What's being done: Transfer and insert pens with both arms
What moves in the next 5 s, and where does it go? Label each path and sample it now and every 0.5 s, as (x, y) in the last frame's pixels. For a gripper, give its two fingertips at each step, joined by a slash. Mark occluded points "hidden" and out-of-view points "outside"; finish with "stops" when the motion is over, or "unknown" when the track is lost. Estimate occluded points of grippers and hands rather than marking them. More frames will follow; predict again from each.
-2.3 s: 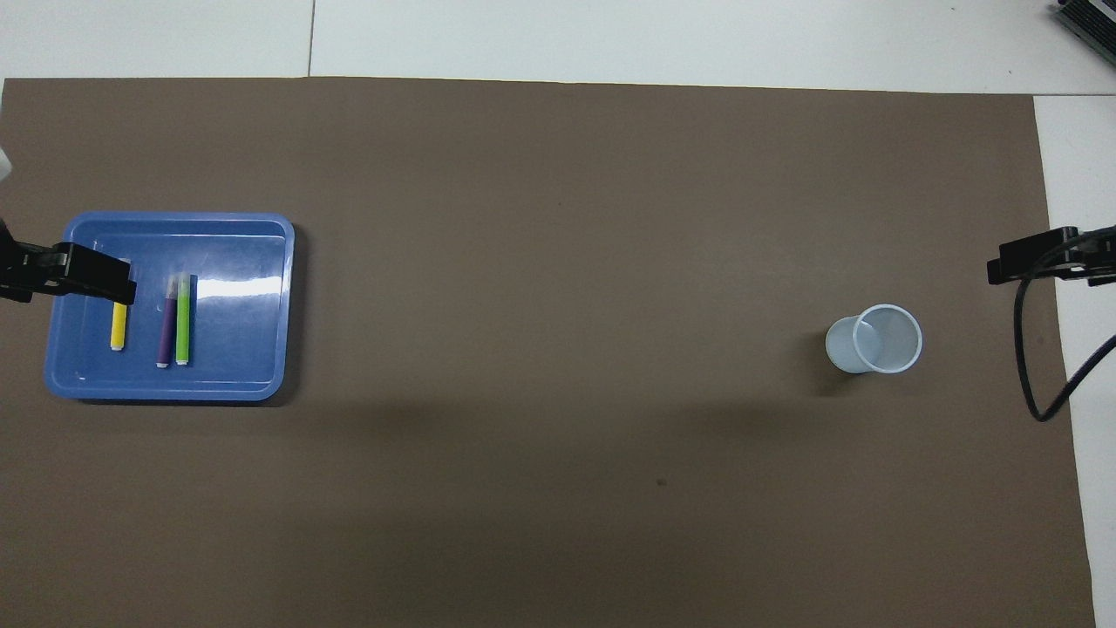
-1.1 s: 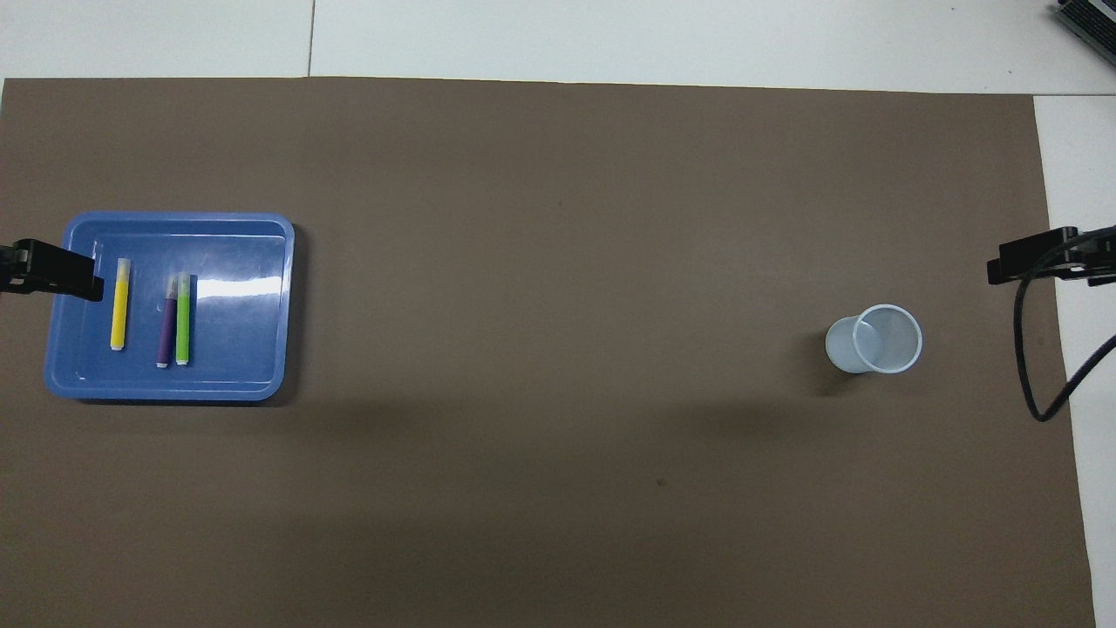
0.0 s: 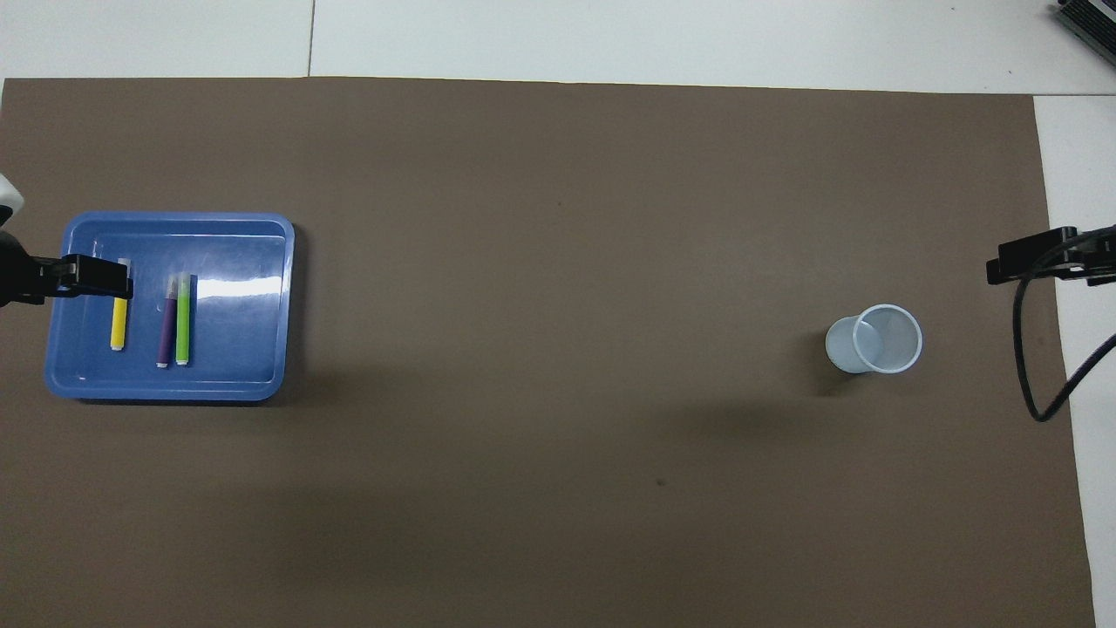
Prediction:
green pen: (183, 319) (183, 319) (183, 319) (183, 319) (188, 319) (193, 319) (211, 318) (208, 318) (207, 318) (219, 314) (221, 312)
purple pen: (167, 321) (167, 321) (167, 321) (167, 321) (167, 321) (169, 321) hidden hidden (145, 330) stops
robot's left gripper: (122, 286)/(39, 292) (185, 296)/(115, 300) (217, 309)/(154, 312) (223, 310)/(161, 313) (228, 307)/(166, 314) (230, 308)/(168, 315) (255, 307)/(194, 315) (247, 299)/(191, 307) (234, 286)/(201, 290) (224, 283)/(210, 285) (220, 283)/(208, 285)
robot's right gripper: (1088, 274)/(995, 273) (1088, 274)/(994, 273) (1087, 274)/(993, 273) (1043, 278)/(953, 287) (964, 291)/(886, 296) (895, 306)/(824, 303) (838, 321)/(773, 309) (764, 325)/(700, 308) (696, 329)/(633, 313) (649, 332)/(586, 312) (636, 332)/(573, 311)

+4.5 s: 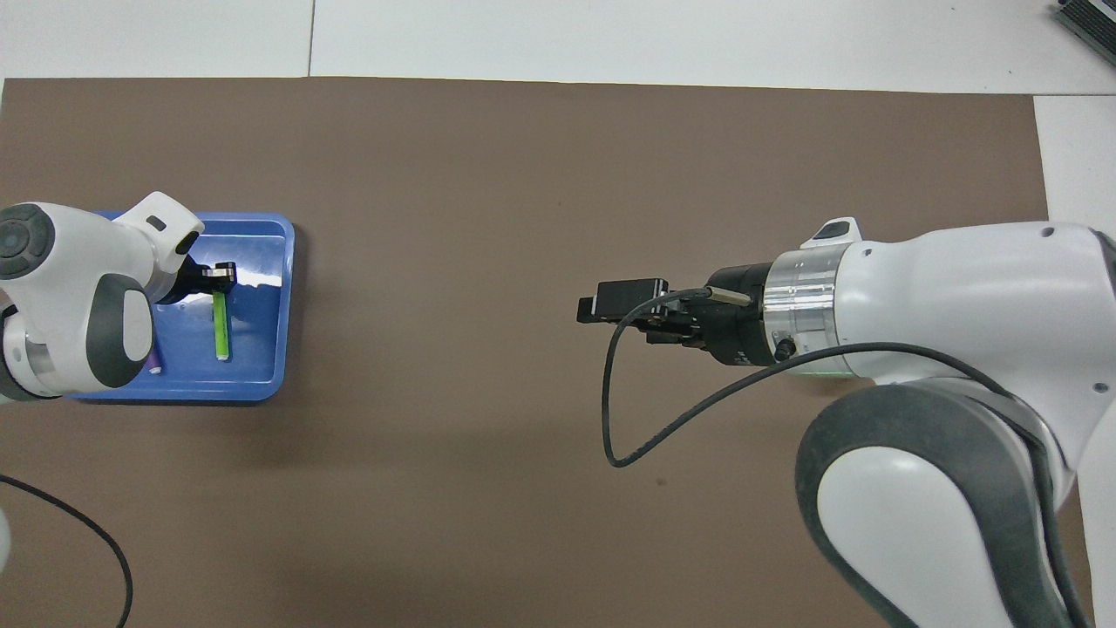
green pen: (220, 314) (226, 312) (292, 309) (366, 305) (461, 315) (505, 326) (513, 326) (513, 326) (517, 329) (540, 334) (638, 330)
robot's left gripper: (223, 283)/(211, 284) (218, 283)/(206, 284) (246, 276)/(234, 282) (352, 281)/(343, 294) (423, 290)/(419, 305) (472, 310)/(468, 325) (471, 308)/(466, 323) (471, 307)/(467, 322) (475, 312)/(471, 327) (471, 286)/(457, 339) (415, 239)/(399, 322)
robot's right gripper: (646, 332)/(583, 312) (636, 333)/(573, 311) (627, 339)/(562, 325) (599, 336)/(532, 326) (584, 332)/(518, 322) (567, 330)/(501, 321) (559, 329)/(504, 321) (537, 326)/(516, 323) (537, 330)/(520, 328) (549, 339)/(532, 337) (656, 328)/(639, 328)

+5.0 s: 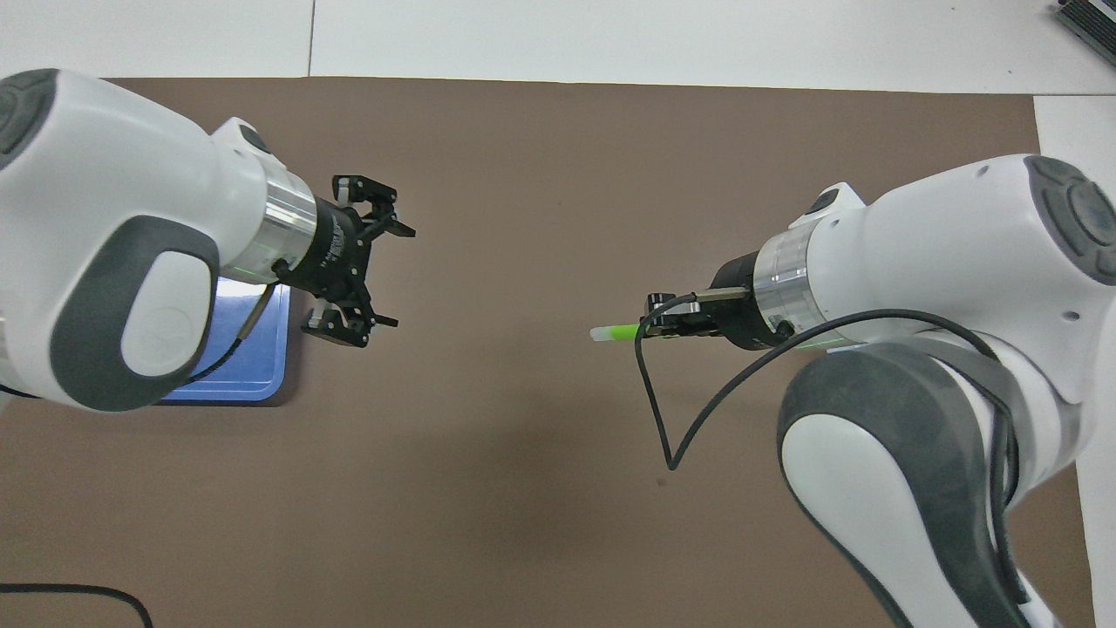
green pen: (647, 330) (757, 329) (865, 328) hidden hidden hidden hidden hidden (877, 349) stops
robot's left gripper: (403, 232)/(389, 316) (264, 166)/(270, 251) (186, 162)/(169, 245) (125, 210)/(68, 264) (166, 280)/(99, 305) (156, 305)/(90, 323) (176, 314)/(113, 326) (174, 316)/(123, 325) (159, 318)/(108, 326) (163, 315)/(112, 323) (169, 317)/(131, 323)
robot's right gripper: (664, 329)/(647, 328) (778, 331)/(762, 334) (882, 323)/(865, 328) (930, 322)/(913, 327) (928, 328)/(912, 333) (920, 333)/(905, 338) (906, 333)/(891, 337) (898, 327)/(882, 332) (904, 327)/(875, 335) (942, 324)/(883, 344) (862, 332)/(811, 346)

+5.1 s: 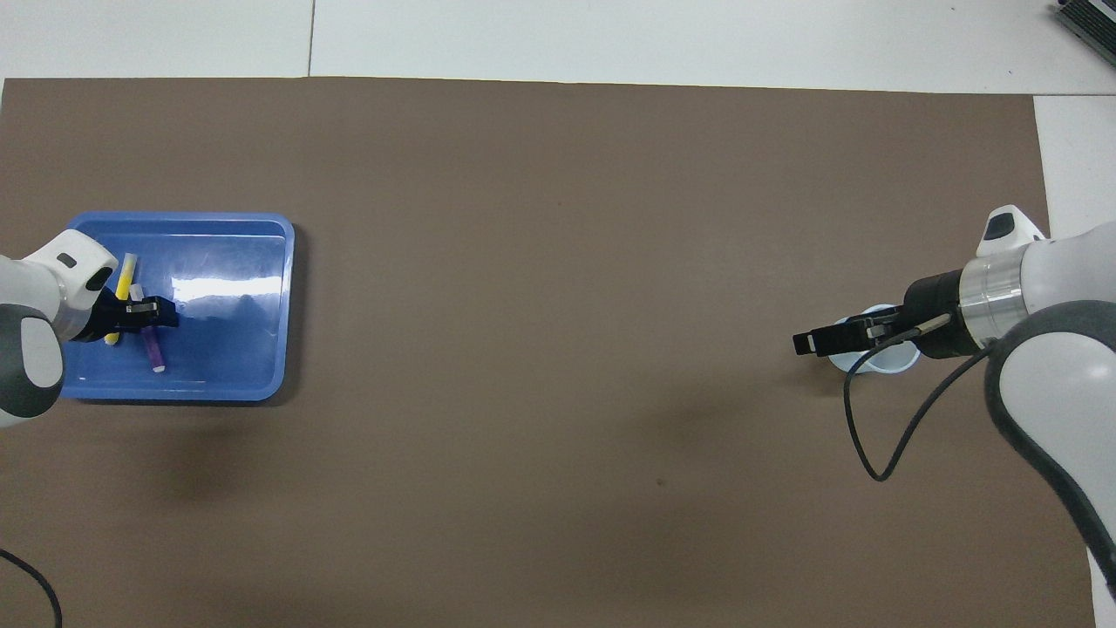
purple pen: (148, 328) (152, 326) (149, 326) (181, 320) (249, 327) (389, 343) (465, 355) (489, 352) stops
robot's left gripper: (169, 317)/(131, 323) (159, 315)/(132, 318) (150, 314)/(139, 315) (170, 295)/(158, 298) (240, 306)/(231, 317) (386, 332)/(382, 347) (459, 345)/(458, 360) (468, 341)/(468, 356) stops
robot's right gripper: (845, 333)/(796, 345) (786, 333)/(749, 338) (710, 337)/(684, 336) (677, 342)/(650, 342) (617, 344)/(582, 348) (565, 348)/(524, 347) (554, 345)/(511, 342) (540, 347)/(497, 344) (522, 345)/(504, 344) stops

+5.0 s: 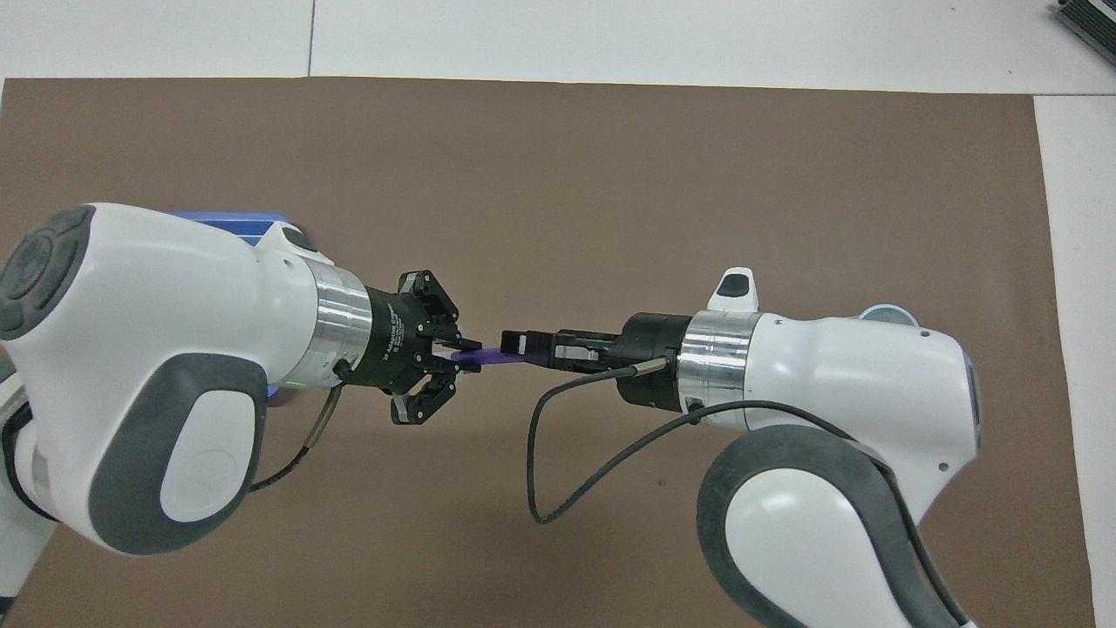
purple pen: (492, 356) (523, 363) (668, 354) (813, 340) (904, 335) (915, 347) (897, 351) (885, 346) (881, 341) (877, 331) (879, 326)
robot's left gripper: (472, 346)/(472, 362) (448, 297)/(448, 384) (261, 226)/(283, 307) (164, 213)/(177, 299) (103, 249)/(61, 317) (122, 245)/(48, 267) (136, 250)/(71, 252) (164, 274)/(103, 270) (164, 287)/(105, 282) (160, 293)/(107, 288) (142, 293)/(129, 292)
robot's right gripper: (517, 344)/(507, 343) (546, 349)/(535, 350) (687, 336)/(675, 339) (824, 321)/(811, 325) (928, 311)/(913, 316) (934, 330)/(920, 334) (918, 333)/(905, 337) (903, 331)/(890, 335) (925, 327)/(873, 340) (953, 330)/(882, 347) (960, 340)/(887, 358)

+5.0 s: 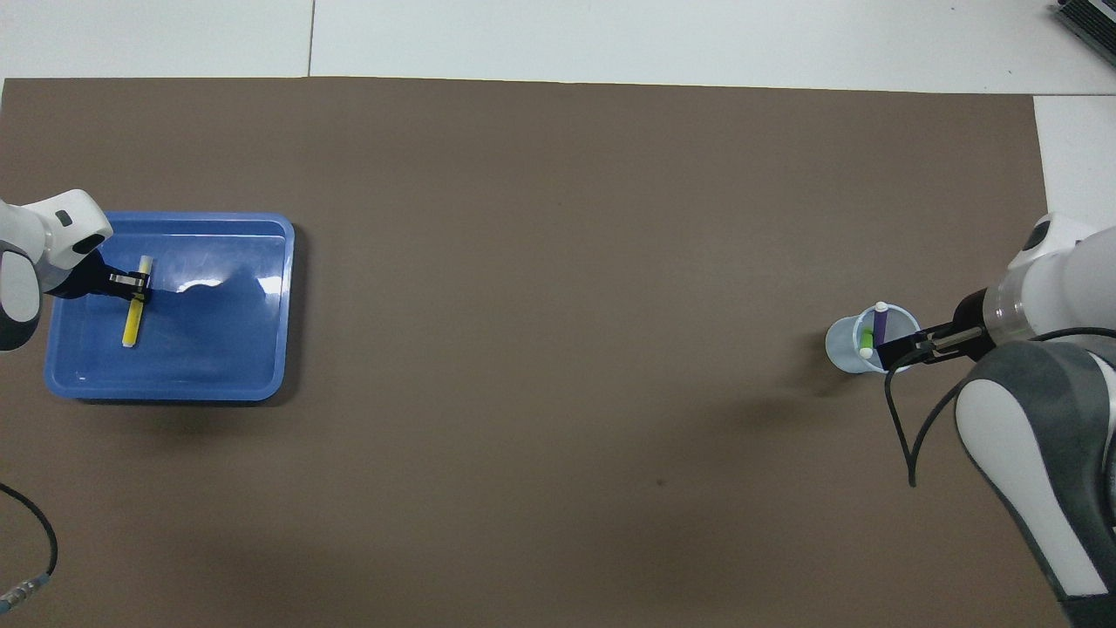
yellow pen: (138, 300) (140, 296) (201, 276) (338, 282) (449, 307) (552, 334) (566, 355) (565, 361) (563, 359) (565, 359) (580, 367)
robot's left gripper: (141, 293)/(130, 292) (138, 285)/(126, 286) (193, 260)/(183, 268) (336, 269)/(329, 282) (454, 288)/(451, 303) (530, 320)/(529, 335) (541, 346)/(541, 362) (536, 350)/(535, 366) (535, 347)/(535, 363) (536, 349)/(536, 365) (528, 314)/(527, 390)
robot's right gripper: (958, 341)/(885, 358) (881, 350)/(818, 358) (776, 354)/(725, 358) (706, 352)/(662, 352) (649, 356)/(604, 356) (611, 351)/(566, 349) (596, 348)/(555, 345) (577, 347)/(561, 346) (567, 354)/(555, 353) (568, 355)/(556, 354) (597, 362)/(585, 362)

